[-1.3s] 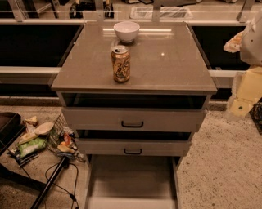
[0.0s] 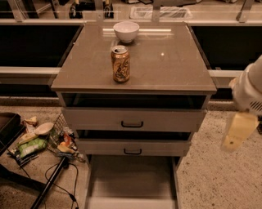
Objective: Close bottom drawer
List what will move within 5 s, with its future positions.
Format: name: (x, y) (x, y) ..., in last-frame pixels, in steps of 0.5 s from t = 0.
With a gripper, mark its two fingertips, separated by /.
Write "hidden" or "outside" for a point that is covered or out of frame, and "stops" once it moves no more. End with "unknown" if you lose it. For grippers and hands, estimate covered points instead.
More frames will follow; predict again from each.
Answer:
robot gripper with yellow fingers: (228, 150)/(224, 144) (214, 179)/(211, 172) (194, 205)/(192, 197) outside outside outside outside outside outside outside outside

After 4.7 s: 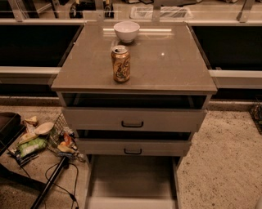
gray drawer with black handle: (132, 185) (132, 183) (132, 180) (132, 176) (132, 174) (132, 171) (132, 167) (132, 165) stops
robot gripper with yellow fingers: outside outside outside (142, 207)/(144, 200) (142, 206)/(144, 200) (141, 201)/(143, 194) (141, 193)/(142, 187) (139, 184)/(141, 179) stops

